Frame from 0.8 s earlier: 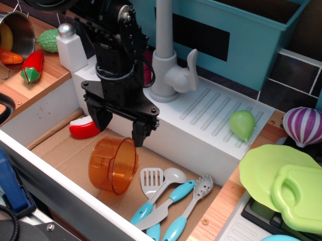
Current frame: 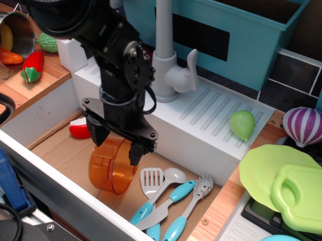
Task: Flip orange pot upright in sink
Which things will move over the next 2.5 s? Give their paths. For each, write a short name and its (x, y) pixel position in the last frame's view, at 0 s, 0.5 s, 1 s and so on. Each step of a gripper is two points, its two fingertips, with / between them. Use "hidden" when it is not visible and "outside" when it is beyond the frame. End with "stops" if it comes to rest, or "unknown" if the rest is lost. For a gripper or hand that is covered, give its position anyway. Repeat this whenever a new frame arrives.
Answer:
orange transparent pot: (113, 165) (113, 165) (113, 165) (116, 167) (133, 180) (131, 180)
slotted spatula with blue handle: (152, 200) (152, 200) (152, 200) (155, 200) (165, 201) (167, 201)
gray ladle with blue handle: (160, 192) (160, 192) (160, 192) (162, 193) (171, 196) (173, 195)
black robot gripper: (98, 146)/(134, 165) (104, 147)/(138, 170) (102, 144)/(135, 168) (96, 148)/(121, 169) (101, 161)/(110, 169) (88, 158)/(94, 162)

